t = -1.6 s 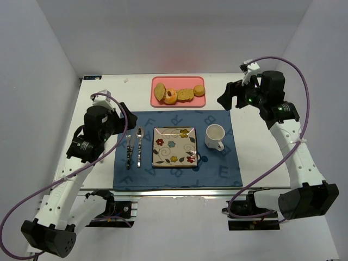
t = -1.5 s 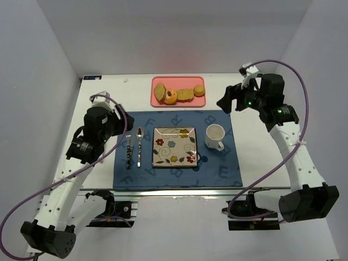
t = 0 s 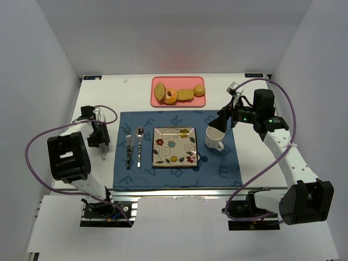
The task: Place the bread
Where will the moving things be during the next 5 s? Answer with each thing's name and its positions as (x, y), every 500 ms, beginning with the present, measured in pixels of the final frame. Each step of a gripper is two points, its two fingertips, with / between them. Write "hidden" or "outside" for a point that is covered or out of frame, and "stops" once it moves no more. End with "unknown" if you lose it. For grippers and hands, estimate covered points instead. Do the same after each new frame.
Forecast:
metal tongs: (103, 135) (133, 113) (160, 94) (170, 93) (169, 96) (167, 98) (167, 100) (165, 114) (162, 142) (164, 123) (177, 101)
orange bagel: (170, 96) (170, 96) (170, 96) (170, 96) (170, 96) (171, 96) (172, 97) (179, 106) (177, 141) (180, 142) (180, 142)
robot's left gripper: (98, 146)/(107, 144) (115, 126)/(116, 126) (154, 101)/(161, 100) (168, 100)/(175, 99) (162, 103)/(170, 103) (164, 105)/(169, 105) (165, 107)/(169, 107) (161, 122)/(164, 122) (153, 149)/(160, 150) (158, 127)/(163, 129) (171, 107)/(177, 111)
robot's right gripper: (209, 123)/(217, 113) (212, 122)/(220, 112) (217, 119)/(226, 110) (219, 120)/(230, 110) (219, 121)/(229, 112) stops

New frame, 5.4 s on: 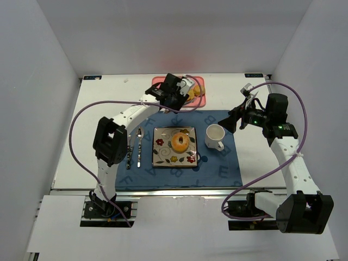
metal tongs: (179, 101) (177, 106) (175, 103) (168, 109) (162, 146) (163, 154) (163, 155) (169, 138) (182, 101) (190, 95) (191, 95)
large bread slice: (185, 95) (185, 96) hidden (182, 95) (180, 131) (181, 138) stops
robot's left gripper: (172, 104)/(179, 109) (170, 111)/(174, 114) (171, 109)/(173, 111) (160, 116)/(163, 117) (154, 155)/(156, 157) (154, 163)/(159, 167) (152, 164)/(159, 169) (158, 148)/(166, 153) (178, 108)/(184, 109) (181, 99)/(190, 100) (182, 102)/(190, 103)

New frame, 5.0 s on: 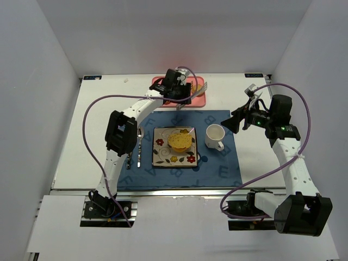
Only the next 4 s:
metal tongs: (191, 95) (189, 98) (186, 99) (157, 131) (146, 151) (141, 148) (134, 136) (121, 130) (110, 130)
small round bun: (198, 90) (198, 91) (196, 92) (171, 120) (159, 140) (159, 147) (161, 148) stops
robot's left gripper: (182, 101)/(191, 102) (182, 105)/(188, 105) (180, 104)/(185, 105) (154, 134)/(159, 134) (137, 158)/(143, 157) (141, 165)/(149, 163) (137, 148)/(140, 147) (102, 135)/(104, 134) (101, 139)/(113, 136)

